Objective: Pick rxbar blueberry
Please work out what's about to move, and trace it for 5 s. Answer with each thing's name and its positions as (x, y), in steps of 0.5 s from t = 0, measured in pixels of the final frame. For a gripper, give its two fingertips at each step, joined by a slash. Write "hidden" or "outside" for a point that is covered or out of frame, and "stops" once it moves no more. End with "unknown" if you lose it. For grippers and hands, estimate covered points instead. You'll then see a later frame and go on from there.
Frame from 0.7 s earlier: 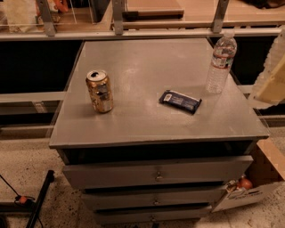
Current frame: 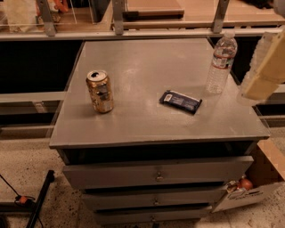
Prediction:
robot gripper: (245, 103)/(255, 67) (230, 107)/(238, 71) (215, 111)/(222, 75) (204, 117)/(211, 82) (199, 119)/(206, 85) (189, 117)/(195, 86) (183, 116)/(189, 87) (181, 115)/(187, 88) (180, 114)/(186, 88) stops

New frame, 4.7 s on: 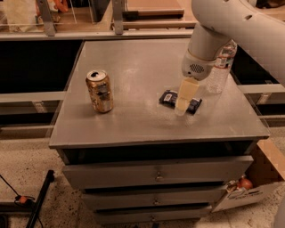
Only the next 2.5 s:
dark blue snack bar: (180, 102) (180, 101) (180, 101) (179, 99) (178, 96) (176, 92)
robot gripper: (179, 114)/(186, 89) (180, 112)/(186, 91) (181, 111)/(186, 94) (181, 108)/(186, 94) (180, 104)/(185, 90) (179, 100)/(183, 86)

